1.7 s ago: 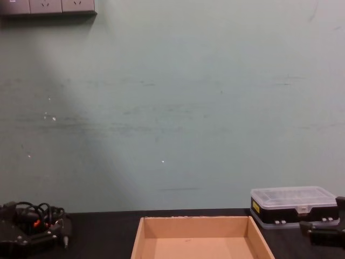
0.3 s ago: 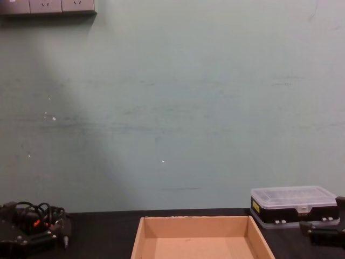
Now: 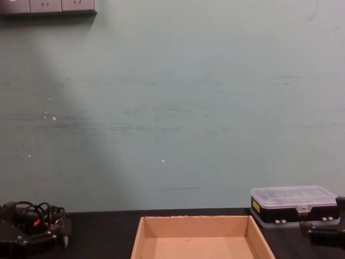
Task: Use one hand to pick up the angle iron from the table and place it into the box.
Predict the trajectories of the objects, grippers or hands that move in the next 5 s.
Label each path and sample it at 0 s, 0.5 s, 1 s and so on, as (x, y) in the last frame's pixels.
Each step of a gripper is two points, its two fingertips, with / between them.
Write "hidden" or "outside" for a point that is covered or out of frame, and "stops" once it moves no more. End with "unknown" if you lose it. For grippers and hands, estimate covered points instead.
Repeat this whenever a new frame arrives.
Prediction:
robot's right gripper: (303, 229)/(338, 204) (306, 221)/(340, 197) (308, 187)/(341, 164) (289, 236)/(316, 204) outside outside outside outside outside outside (234, 193)/(247, 181)

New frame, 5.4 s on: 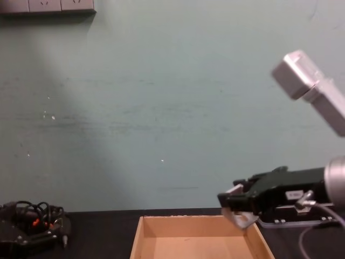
silver angle iron: (239, 208) (230, 236) (227, 242) (225, 249) (225, 251) stops
robot's right gripper: (223, 200)/(235, 189) (213, 228)/(225, 217) (212, 239)/(228, 222) (212, 230)/(236, 203) (239, 206)/(258, 174) outside/(275, 232) outside outside outside outside outside

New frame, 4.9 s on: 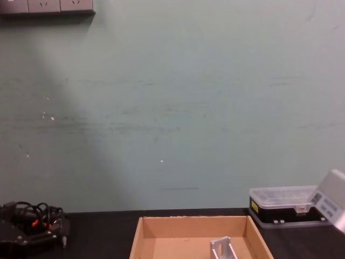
silver angle iron: hidden hidden hidden hidden (239, 244) (218, 244) (207, 247) (202, 252) (198, 257) stops
robot's right gripper: outside outside outside outside (227, 254)/(233, 218) (193, 248)/(202, 216) outside/(198, 235) outside/(201, 223) (200, 225)/(213, 186) outside/(220, 251) outside

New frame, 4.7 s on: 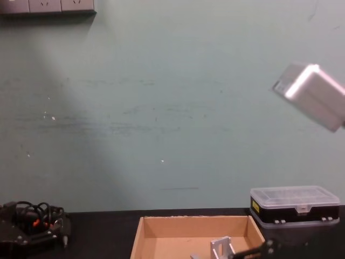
silver angle iron: hidden hidden hidden hidden hidden hidden hidden (196, 182) (183, 199) (177, 215) (176, 230)
robot's right gripper: outside outside outside outside outside outside outside (193, 178)/(195, 175) (183, 192)/(185, 189) (170, 215)/(172, 212) (170, 226)/(172, 223)

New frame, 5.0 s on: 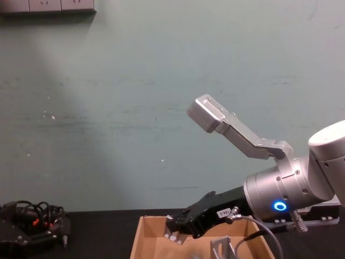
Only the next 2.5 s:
silver angle iron: (176, 230) (163, 239) (153, 247) stops
robot's right gripper: (170, 226)/(172, 223) (165, 232)/(172, 222) (168, 206)/(187, 184) (251, 183)/(279, 161) (293, 210)/(325, 189) (291, 209)/(323, 187)

